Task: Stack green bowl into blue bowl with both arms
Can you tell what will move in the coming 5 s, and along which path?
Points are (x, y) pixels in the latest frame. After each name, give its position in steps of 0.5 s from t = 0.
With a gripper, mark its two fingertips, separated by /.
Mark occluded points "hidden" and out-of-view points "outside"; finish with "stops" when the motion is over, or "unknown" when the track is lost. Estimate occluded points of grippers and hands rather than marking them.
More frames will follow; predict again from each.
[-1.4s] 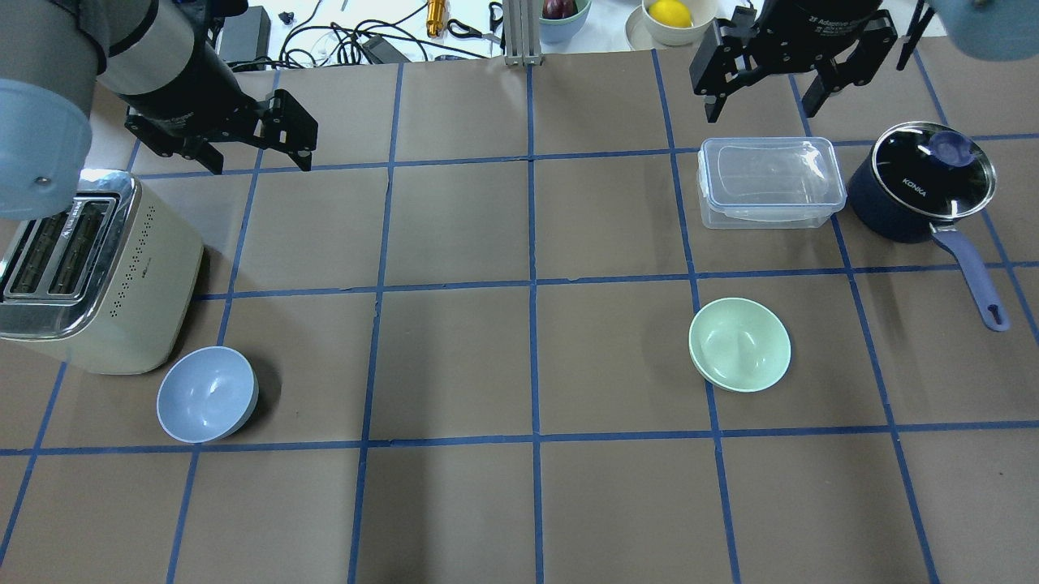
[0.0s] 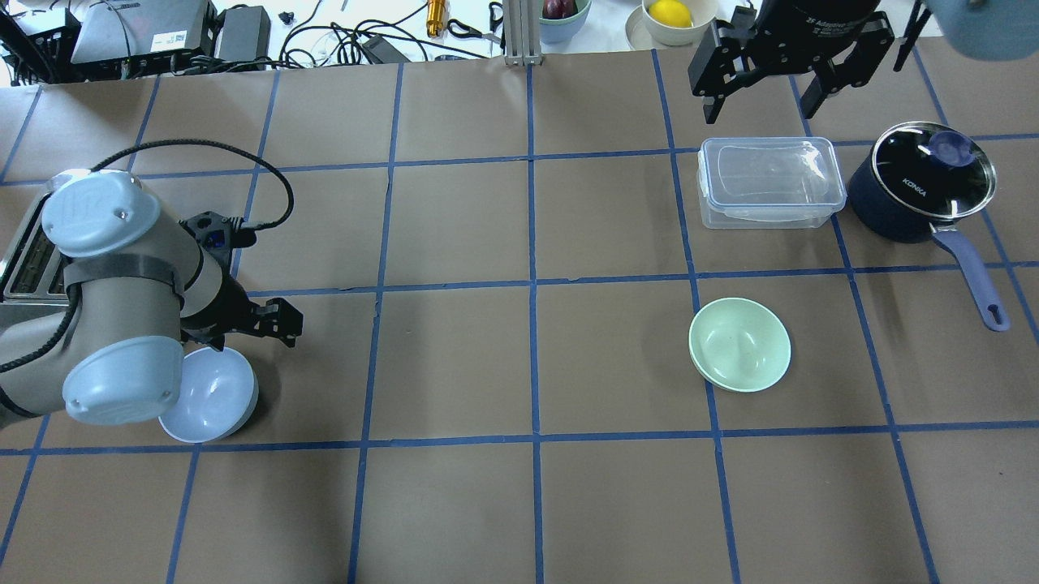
blue bowl: (206, 394) (206, 394) (206, 394) (259, 358) (374, 286) (471, 263) (519, 257) stops
green bowl: (739, 344) (739, 344) (739, 344) (739, 344) (739, 344) (739, 344) (739, 344) (741, 340) (703, 266) (598, 212) (555, 231)
robot's left gripper: (226, 342)/(291, 337) (232, 383)/(295, 379) (246, 394)/(282, 392) (291, 365)/(294, 365) (415, 274)/(418, 274) (520, 248)/(523, 248) (551, 247)/(557, 246) (471, 194)/(524, 193) (280, 132)/(357, 139) (198, 133)/(279, 136) (195, 136)/(277, 137)
robot's right gripper: (711, 116)/(800, 112) (711, 117)/(800, 113) (711, 118)/(799, 114) (722, 123)/(809, 121) (771, 216)/(847, 217) (770, 308)/(836, 308) (764, 360)/(811, 361) (779, 347)/(783, 347) (740, 274)/(742, 275) (627, 221)/(630, 222) (568, 246)/(571, 247)

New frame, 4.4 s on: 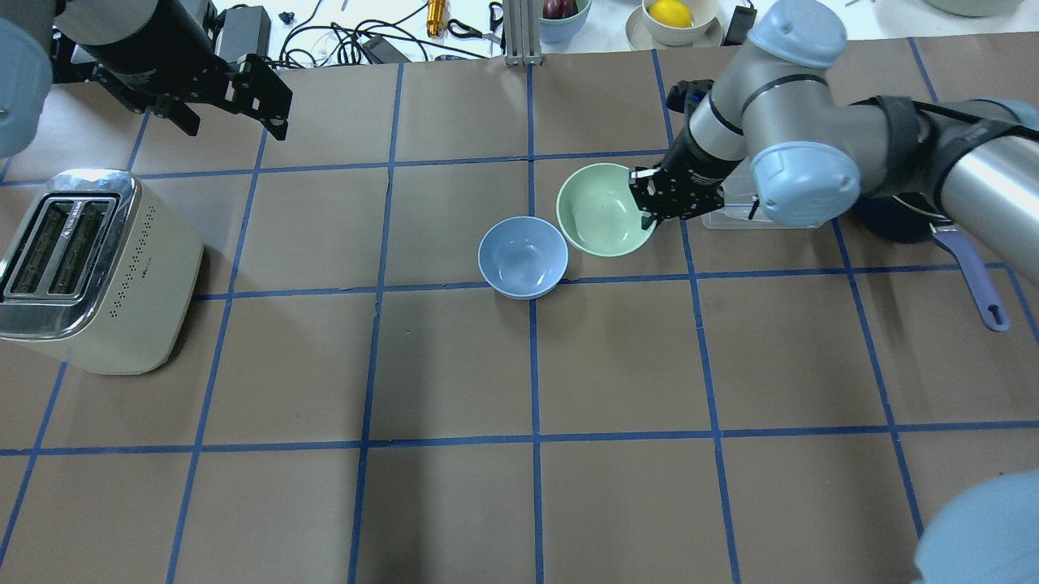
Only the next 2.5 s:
green bowl: (606, 209) (563, 228) (523, 245) stops
robot's right gripper: (646, 224)/(649, 225) (571, 242)/(574, 243) (565, 254)/(568, 255) (550, 244)/(583, 250) (579, 170)/(647, 177) (703, 132)/(788, 127)

